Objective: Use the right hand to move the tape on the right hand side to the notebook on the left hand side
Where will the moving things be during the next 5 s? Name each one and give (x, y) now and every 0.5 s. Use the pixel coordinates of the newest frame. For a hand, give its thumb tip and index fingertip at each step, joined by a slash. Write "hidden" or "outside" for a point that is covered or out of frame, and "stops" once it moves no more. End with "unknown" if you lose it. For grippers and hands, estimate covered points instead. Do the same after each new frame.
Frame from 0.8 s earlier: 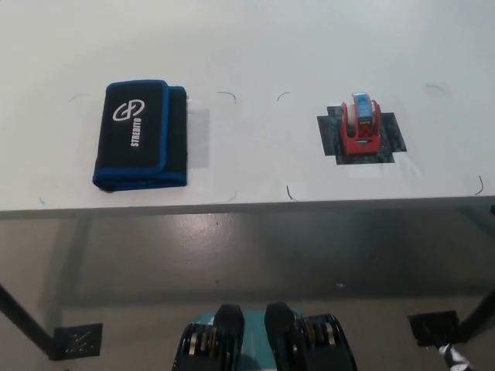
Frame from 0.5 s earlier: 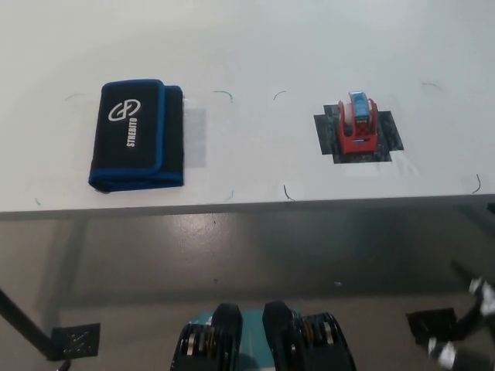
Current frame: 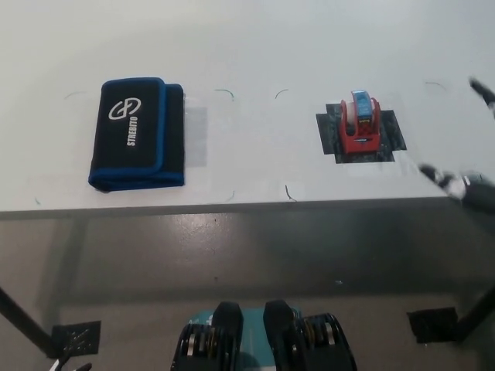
red tape dispenser: (360, 124) (360, 124) (360, 124) (360, 124) (360, 124) (360, 124) (360, 124) (360, 124) (360, 124) (354, 123) (329, 122)
right robot hand: (419, 167)/(470, 80) (404, 143)/(437, 61) (370, 158)/(394, 84) (355, 179)/(388, 117) (350, 177)/(383, 120) (340, 131)/(370, 71) (337, 99)/(364, 39) (359, 124)/(384, 77) (372, 151)/(392, 109) (357, 141)/(385, 104) (312, 143)/(343, 107)
left robot hand: (90, 365)/(75, 340) (100, 362)/(79, 344) (108, 358)/(84, 343) (103, 368)/(80, 356) outside outside outside outside outside outside (94, 369)/(70, 356)

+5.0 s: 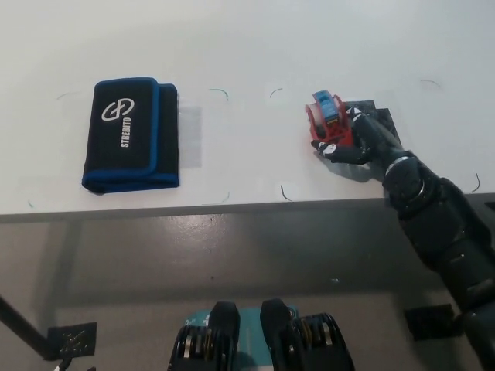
red tape dispenser: (329, 122) (300, 128) (271, 136) (229, 152) (203, 162) (206, 161) (212, 162) stops
right robot hand: (312, 143)/(343, 107) (279, 146)/(308, 108) (248, 152)/(275, 112) (204, 171)/(228, 126) (177, 185)/(199, 135) (182, 179)/(200, 129) (207, 106)/(224, 46) (259, 159)/(275, 80) (356, 336)/(376, 246) (406, 369)/(418, 322) (410, 369)/(422, 324)
left robot hand: (94, 369)/(70, 356) (97, 363)/(71, 346) (99, 360)/(74, 341) (102, 358)/(77, 340) (103, 356)/(78, 339) (105, 358)/(80, 339) (109, 364)/(80, 344) (111, 368)/(81, 347) (107, 369)/(82, 356) (104, 369)/(81, 367) (103, 369)/(79, 366)

